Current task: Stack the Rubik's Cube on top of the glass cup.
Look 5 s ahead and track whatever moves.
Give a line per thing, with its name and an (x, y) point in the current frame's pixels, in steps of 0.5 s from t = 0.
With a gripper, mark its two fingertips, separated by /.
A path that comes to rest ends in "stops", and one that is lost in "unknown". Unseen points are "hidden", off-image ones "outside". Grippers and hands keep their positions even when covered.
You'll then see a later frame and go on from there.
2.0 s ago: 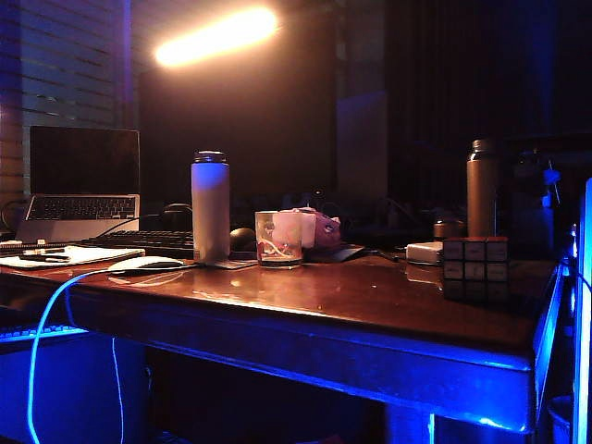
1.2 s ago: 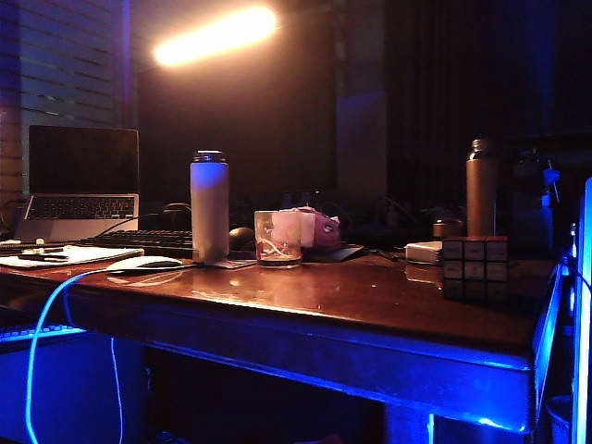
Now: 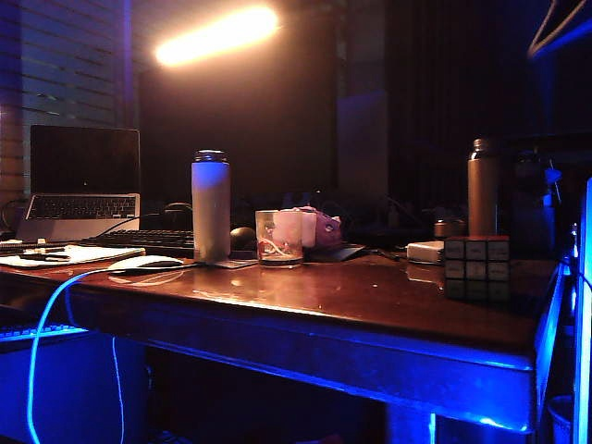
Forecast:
Rubik's Cube: (475, 268) (475, 268) (475, 268) (475, 268) (472, 268) (470, 265) (400, 185) (346, 161) (331, 163) (331, 157) (332, 136)
robot's left gripper: outside outside outside outside outside outside outside outside (185, 66)/(185, 66) (248, 145)/(248, 145) (255, 191)/(255, 191)
robot's right gripper: (544, 55)/(545, 55) (498, 176)/(518, 182) (473, 213)/(511, 211) (472, 258)/(504, 250) (465, 285)/(496, 275) (449, 278)/(477, 274) (394, 195)/(425, 194) (331, 158)/(362, 157) (313, 162)/(344, 162) (314, 157)/(344, 157) (315, 133)/(346, 135)

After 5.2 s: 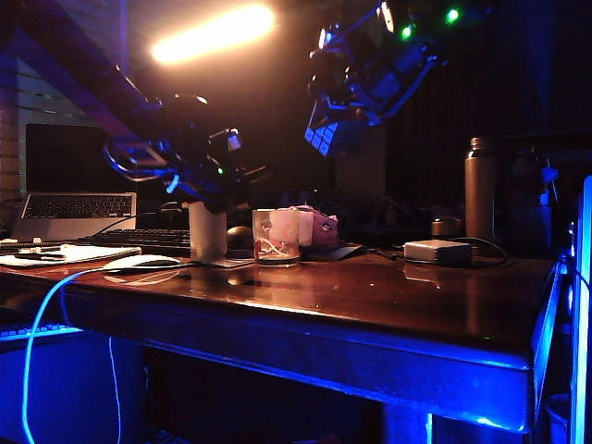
Rubik's Cube: (332, 129) (333, 127) (333, 127) (338, 126) (366, 123) (360, 131) (353, 165) (347, 192) (346, 197) stops
glass cup: (279, 240) (284, 239) (306, 239) (336, 240) (349, 241) stops
robot's left gripper: (254, 204)/(254, 204) (274, 205)/(274, 205) (289, 210)/(289, 210) (329, 212)/(329, 212) (329, 195)/(329, 195) (285, 50)/(285, 50) outside outside outside outside outside
robot's right gripper: (316, 128)/(347, 130) (316, 124)/(348, 126) (316, 124)/(348, 126) (317, 123)/(348, 126) (348, 122)/(381, 121) (345, 129)/(377, 128) (336, 184)/(366, 183) (327, 192)/(357, 192) (322, 195)/(363, 196) (333, 133)/(372, 134) outside

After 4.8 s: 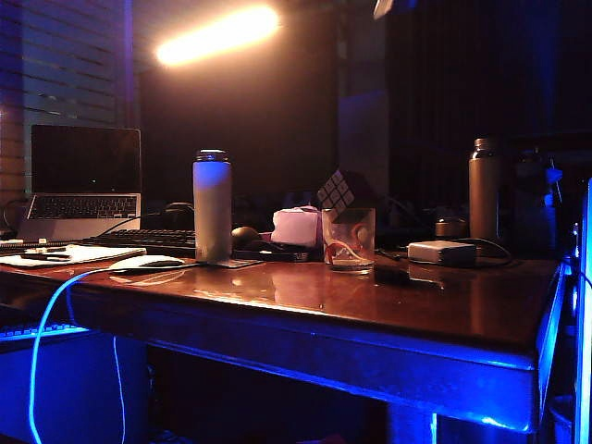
robot's right gripper: (381, 17)/(382, 17) outside outside outside outside outside outside outside outside outside outside

